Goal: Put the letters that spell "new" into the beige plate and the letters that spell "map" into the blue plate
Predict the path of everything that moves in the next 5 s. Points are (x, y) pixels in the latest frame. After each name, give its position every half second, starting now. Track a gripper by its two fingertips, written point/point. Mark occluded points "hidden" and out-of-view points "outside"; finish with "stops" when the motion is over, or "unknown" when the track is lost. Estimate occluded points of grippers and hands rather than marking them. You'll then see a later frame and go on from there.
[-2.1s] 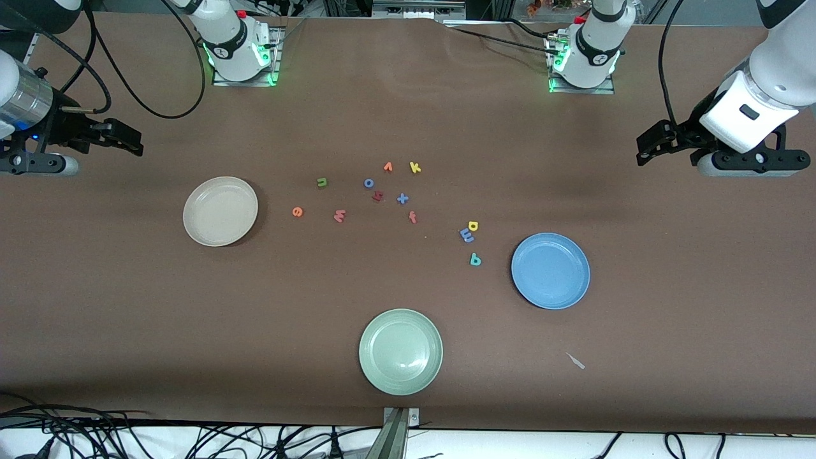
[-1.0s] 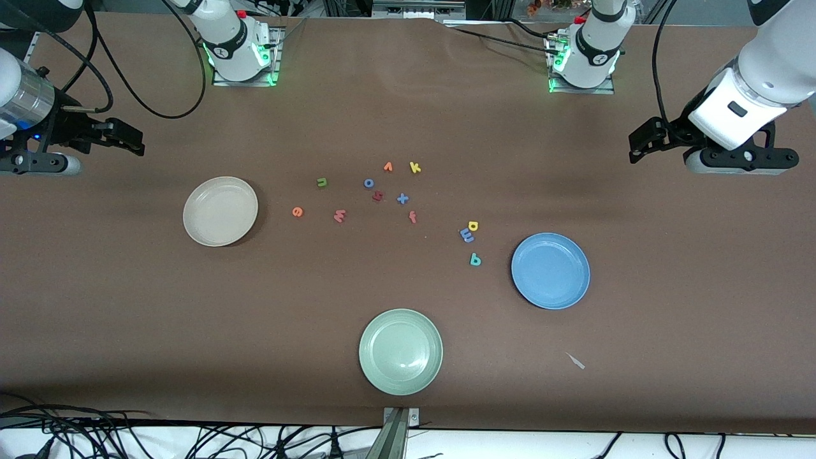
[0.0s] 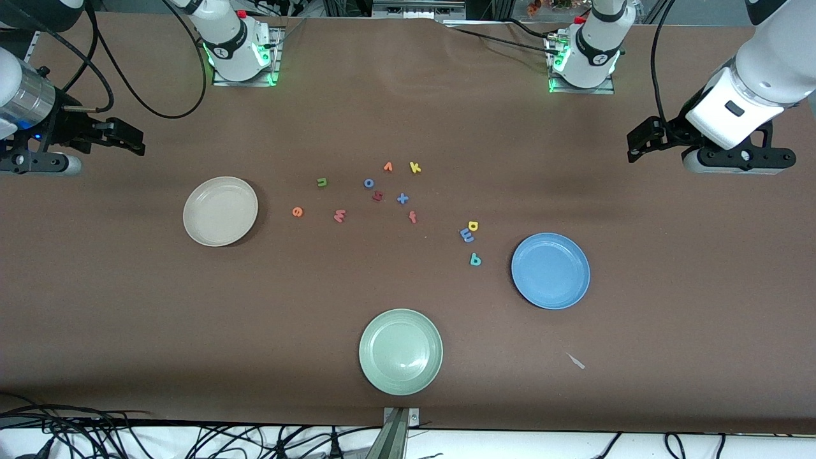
robot's right gripper: (93, 150)/(142, 152) (94, 150)/(144, 151) (94, 150)/(144, 151) (94, 150)/(144, 151) (94, 150)/(144, 151) (94, 150)/(144, 151) (94, 150)/(144, 151) (95, 150)/(145, 151) (169, 167)/(214, 161) (250, 187)/(291, 184) (298, 196)/(332, 200)

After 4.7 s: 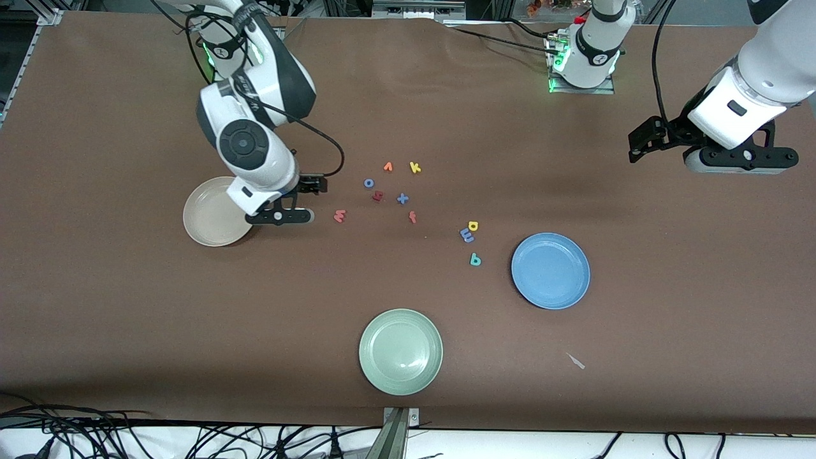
pink letter w: (339, 215) (339, 215) (339, 215) (339, 215) (339, 215) (337, 217) hidden hidden hidden (236, 212) (236, 212)
robot's left gripper: (631, 156)/(681, 156) (631, 156)/(681, 156) (631, 156)/(681, 156) (631, 156)/(681, 156) (608, 168)/(654, 169) (575, 208)/(616, 210) (528, 233)/(566, 236) (472, 242)/(506, 245) (461, 258)/(494, 264) (460, 258)/(492, 265) (461, 258)/(485, 264)
robot's right gripper: (277, 192)/(315, 192) (308, 198)/(341, 204) (323, 207)/(353, 213) (326, 210)/(352, 216) (331, 213)/(346, 216) (334, 216)/(343, 218) (299, 211)/(308, 212) (246, 205)/(256, 205) (217, 206)/(226, 204) (205, 205)/(237, 200) (207, 200)/(242, 195)

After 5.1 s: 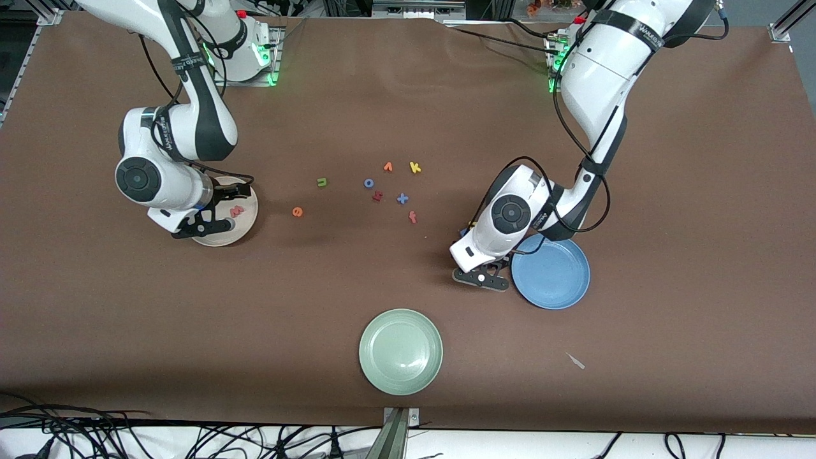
orange letter e: (297, 212) (297, 212) hidden hidden (297, 212) (297, 212) hidden hidden hidden hidden (240, 199)
robot's left gripper: (461, 258)/(484, 263) (463, 258)/(484, 262) (470, 258)/(482, 260) (480, 261)/(490, 263) (544, 269)/(555, 272) (531, 261)/(555, 270) (485, 248)/(519, 252) (459, 237)/(486, 237) (452, 235)/(475, 234) (452, 234)/(473, 233) (460, 235)/(469, 235)
robot's right gripper: (208, 200)/(243, 195) (247, 202)/(282, 200) (270, 221)/(304, 220) (271, 216)/(303, 216) (274, 210)/(305, 211) (281, 211)/(306, 211) (289, 214)/(300, 214) (290, 214)/(300, 214) (267, 204)/(277, 203) (231, 198)/(241, 197) (223, 196)/(238, 194)

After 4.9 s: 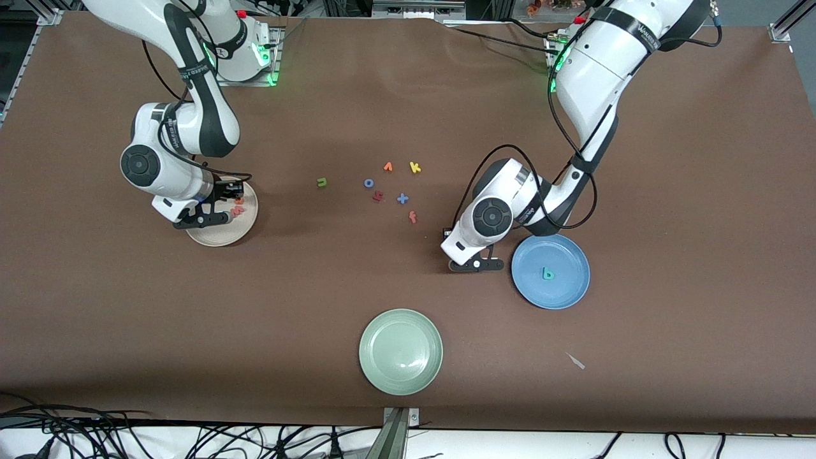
robot's left gripper: (459, 235)/(469, 234) (472, 244)/(482, 243) (528, 251)/(538, 251) (550, 248)/(559, 249) (529, 241)/(554, 247) (486, 227)/(520, 228) (461, 223)/(494, 217) (459, 224)/(488, 218) (458, 222)/(482, 218) (463, 222)/(475, 220) (474, 229)/(483, 227)
robot's right gripper: (224, 198)/(236, 196) (225, 190)/(258, 187) (261, 186)/(294, 182) (291, 180)/(322, 176) (301, 180)/(330, 174) (305, 181)/(328, 176) (309, 181)/(326, 178) (311, 182)/(325, 179) (314, 182)/(325, 180) (317, 183)/(325, 181) (297, 188)/(306, 186)

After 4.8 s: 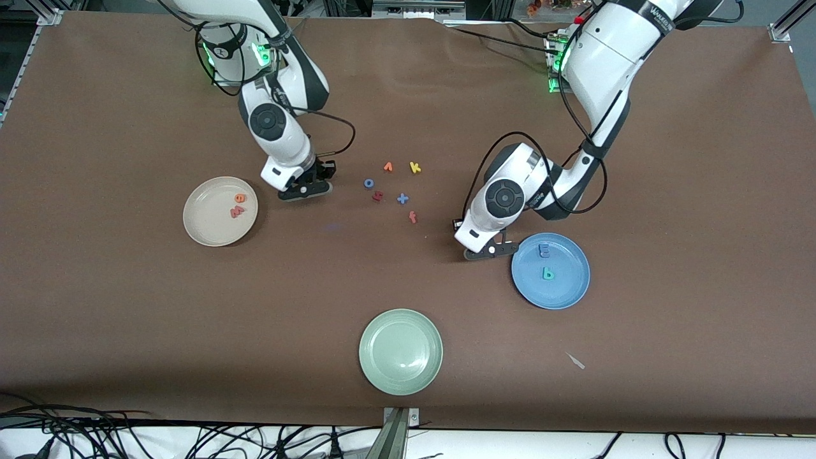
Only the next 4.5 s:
robot's left gripper: (468, 225)/(477, 224) (512, 239)/(522, 239) (540, 256)/(549, 257) (525, 254)/(545, 256) (536, 265)/(572, 268) (588, 231)/(633, 237) (628, 200)/(678, 203) (640, 168)/(689, 170) (651, 164)/(701, 164) (657, 160)/(707, 159)
robot's right gripper: (311, 184)/(320, 182) (258, 196)/(267, 194) (223, 201)/(239, 198) (204, 200)/(240, 192) (190, 181)/(230, 172) (168, 174)/(211, 164) (99, 156)/(149, 149) (99, 149)/(149, 145) (100, 153)/(151, 151) (94, 155)/(145, 153)

